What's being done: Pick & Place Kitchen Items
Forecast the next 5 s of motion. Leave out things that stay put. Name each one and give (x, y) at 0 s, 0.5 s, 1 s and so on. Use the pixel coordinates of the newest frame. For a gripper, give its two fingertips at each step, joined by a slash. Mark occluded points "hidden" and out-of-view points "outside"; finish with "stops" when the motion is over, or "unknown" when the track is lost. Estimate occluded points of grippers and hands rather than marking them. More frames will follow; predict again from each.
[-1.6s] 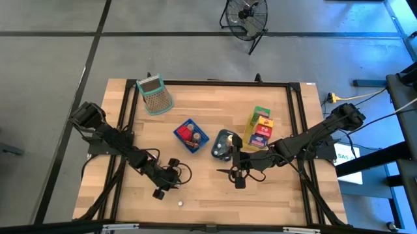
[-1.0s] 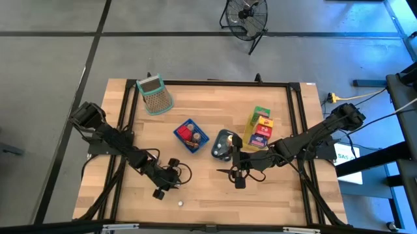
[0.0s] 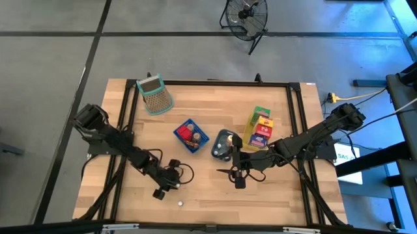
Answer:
small white-capped bottle: (178, 184) (178, 184) (178, 184) (178, 183) (182, 180) (190, 175) (193, 173) stops
robot's left gripper: (180, 183)/(177, 188) (180, 184)/(178, 189) (179, 186)/(178, 188) (179, 185)/(177, 188) (179, 179)/(177, 182) (191, 177)/(189, 180) (195, 177)/(193, 180) (198, 174)/(196, 177) (197, 174)/(196, 177) (198, 174)/(196, 177) (200, 170)/(198, 174)
robot's right gripper: (217, 170)/(216, 158) (217, 170)/(216, 158) (217, 170)/(216, 158) (223, 183)/(219, 171) (223, 185)/(219, 173) (213, 187)/(209, 179) (202, 180)/(199, 170) (200, 180)/(196, 171) (201, 181)/(196, 172) (199, 180)/(194, 171) (198, 176)/(195, 168)

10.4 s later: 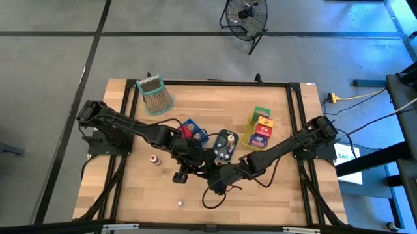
robot's left gripper: (199, 169)/(198, 172) (199, 170)/(198, 173) (199, 170)/(197, 173) (201, 167)/(199, 173) (198, 152)/(197, 158) (186, 138)/(185, 144) (175, 137)/(175, 143) (171, 139)/(171, 144) (171, 139)/(171, 145) (171, 141)/(170, 147) (171, 143)/(171, 148)
robot's right gripper: (199, 176)/(197, 172) (199, 175)/(197, 172) (198, 174)/(197, 172) (201, 175)/(200, 172) (205, 171)/(204, 168) (219, 154)/(219, 151) (220, 138)/(220, 135) (219, 134)/(220, 131) (220, 135)/(221, 132) (220, 138)/(221, 135) (219, 138)/(220, 136)

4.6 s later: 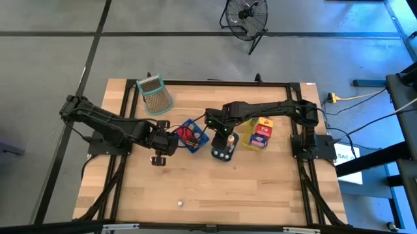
robot's left gripper: (171, 142)/(170, 147) (171, 143)/(171, 148) (171, 143)/(171, 148) (171, 143)/(171, 148) (171, 143)/(171, 148) (171, 144)/(171, 149) (171, 145)/(170, 151) (171, 145)/(170, 151) (171, 145)/(170, 151) (171, 145)/(170, 151) (164, 154)/(164, 160)

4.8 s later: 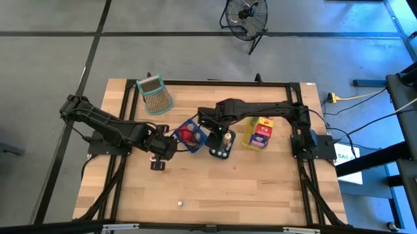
robot's left gripper: (170, 147)/(169, 153) (153, 158)/(153, 163) (150, 153)/(150, 158) (148, 150)/(149, 155) (147, 151)/(148, 157) (147, 148)/(150, 158) (151, 151)/(152, 164) (150, 153)/(151, 165) (151, 156)/(152, 167) (153, 155)/(155, 166) (156, 152)/(159, 162)
robot's right gripper: (215, 139)/(217, 133) (214, 148)/(217, 141) (224, 162)/(226, 154) (220, 179)/(220, 170) (217, 180)/(216, 172) (215, 181)/(215, 172) (215, 180)/(214, 171) (214, 181)/(213, 172) (213, 181)/(212, 172) (211, 182)/(210, 173) (210, 182)/(209, 173)

